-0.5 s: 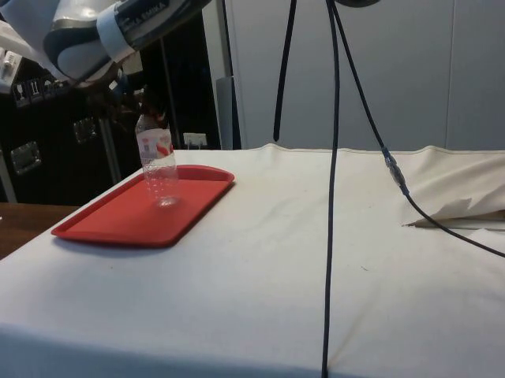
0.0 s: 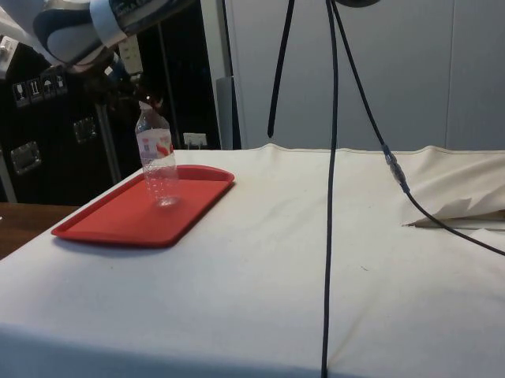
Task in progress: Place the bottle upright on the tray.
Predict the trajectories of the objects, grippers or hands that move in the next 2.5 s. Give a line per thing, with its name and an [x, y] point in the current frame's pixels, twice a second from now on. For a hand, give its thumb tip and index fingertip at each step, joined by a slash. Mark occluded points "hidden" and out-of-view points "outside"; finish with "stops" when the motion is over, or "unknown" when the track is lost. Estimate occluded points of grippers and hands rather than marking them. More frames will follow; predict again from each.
black robot hand: [160, 110]/[144, 105] [158, 98]/[140, 96] [157, 87]/[137, 88] [159, 79]/[135, 82] [161, 71]/[134, 75] [163, 63]/[133, 66]

